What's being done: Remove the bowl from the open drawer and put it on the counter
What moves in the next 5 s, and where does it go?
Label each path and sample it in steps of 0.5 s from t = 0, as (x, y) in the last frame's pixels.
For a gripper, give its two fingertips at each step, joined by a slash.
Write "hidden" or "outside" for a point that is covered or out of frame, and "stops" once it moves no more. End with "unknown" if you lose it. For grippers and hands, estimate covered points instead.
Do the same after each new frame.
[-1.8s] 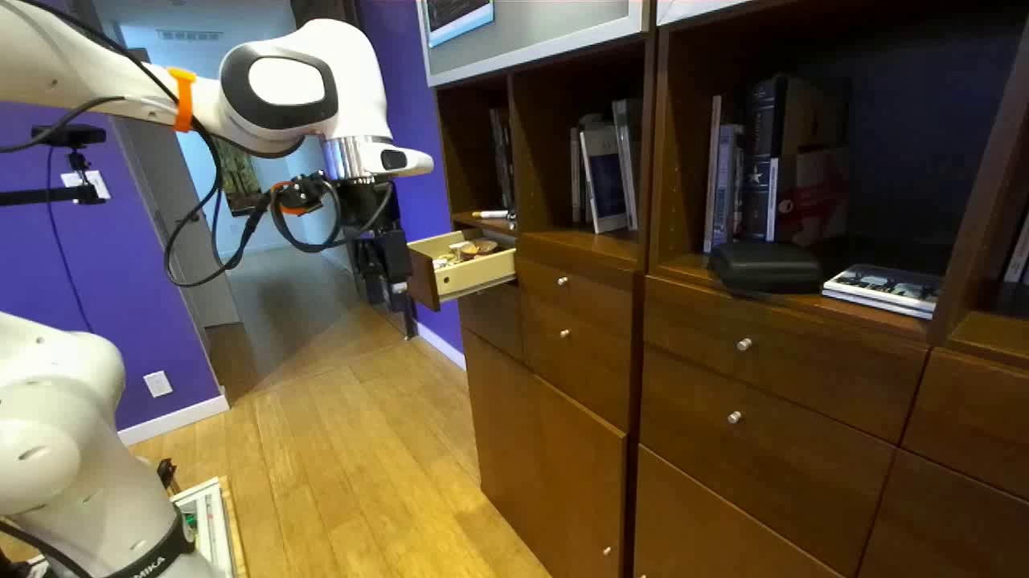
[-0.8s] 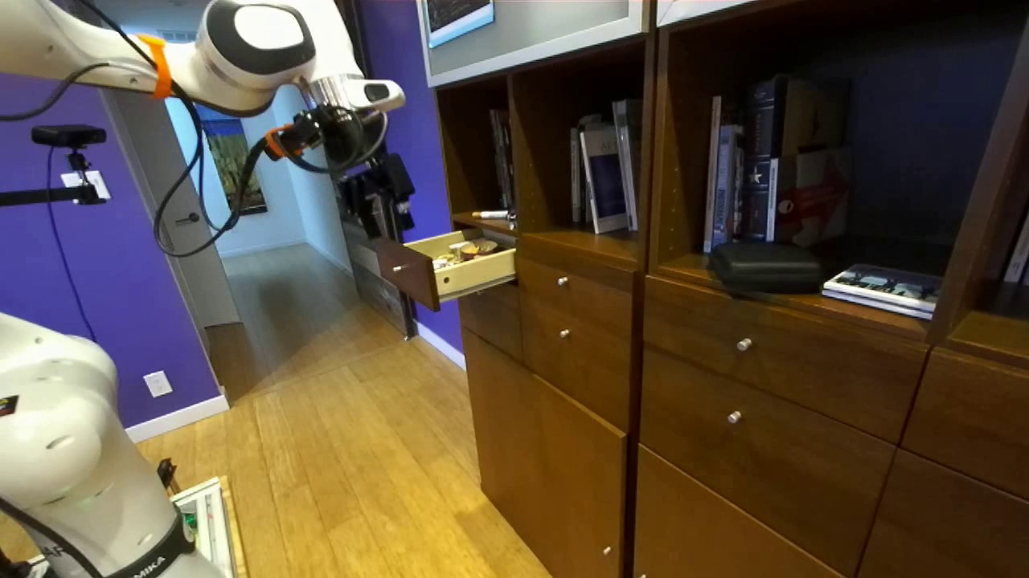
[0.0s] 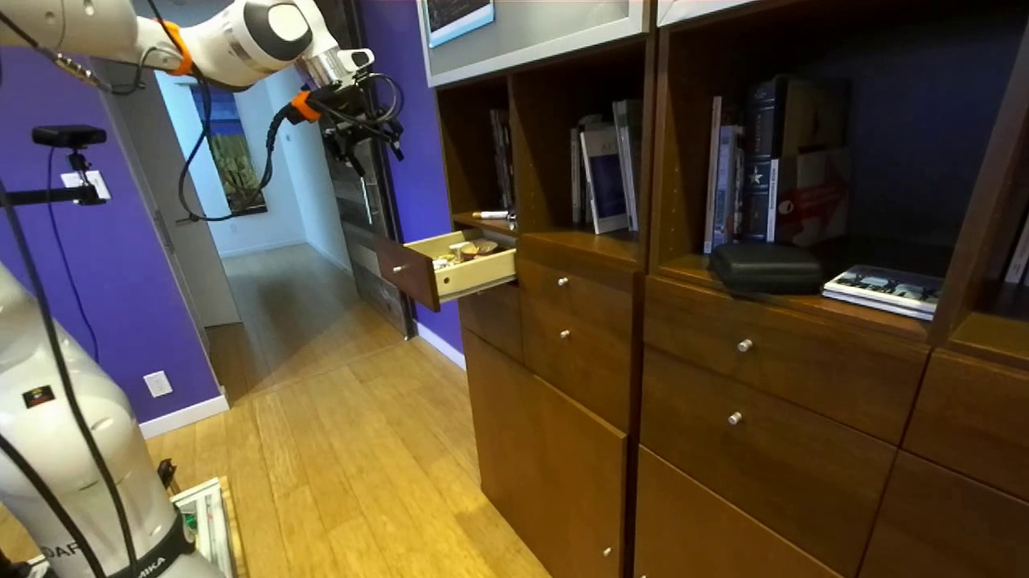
gripper: (402, 158)/(367, 173) (403, 158)/(368, 172) (409, 162)/(374, 176) (448, 189)/(415, 196) (459, 221)/(431, 219) (462, 224)/(436, 221) (476, 243)/(457, 235) (484, 247)/(468, 235) (486, 254)/(475, 245) (493, 253)/(484, 246) (489, 253)/(486, 251)

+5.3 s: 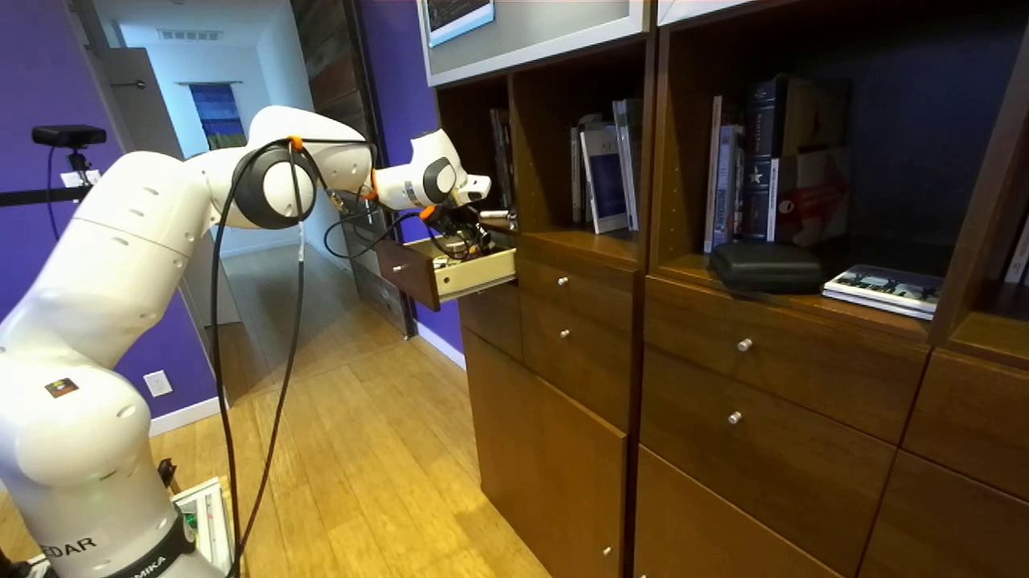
small purple bowl: (479, 250) (479, 250) (475, 252) (467, 248) (458, 243) (450, 234) (450, 219) (463, 212) (477, 211) (490, 210) (496, 210)
gripper: (488, 253)/(487, 252) (488, 252)/(487, 252) (489, 252)/(488, 251) (480, 242)/(479, 241) (466, 242)/(465, 241) (461, 231)/(460, 230) (461, 215)/(460, 214) (473, 211)/(472, 210) (485, 210)/(484, 209) (500, 210)/(499, 210) (507, 210)/(507, 209)

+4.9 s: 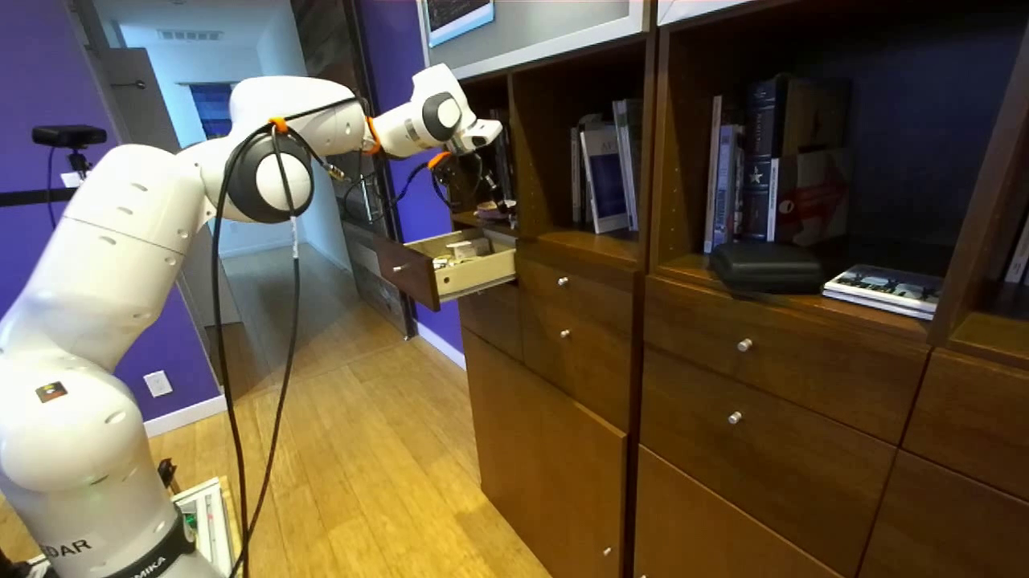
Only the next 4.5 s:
gripper: (506, 210)/(505, 209) (512, 210)/(510, 207) (514, 211)/(509, 205) (515, 214)/(511, 210) (515, 214)/(512, 211) (513, 207)/(506, 200) (494, 194)/(476, 188) (469, 178)/(447, 178) (438, 182)/(414, 182) (418, 191)/(394, 189)

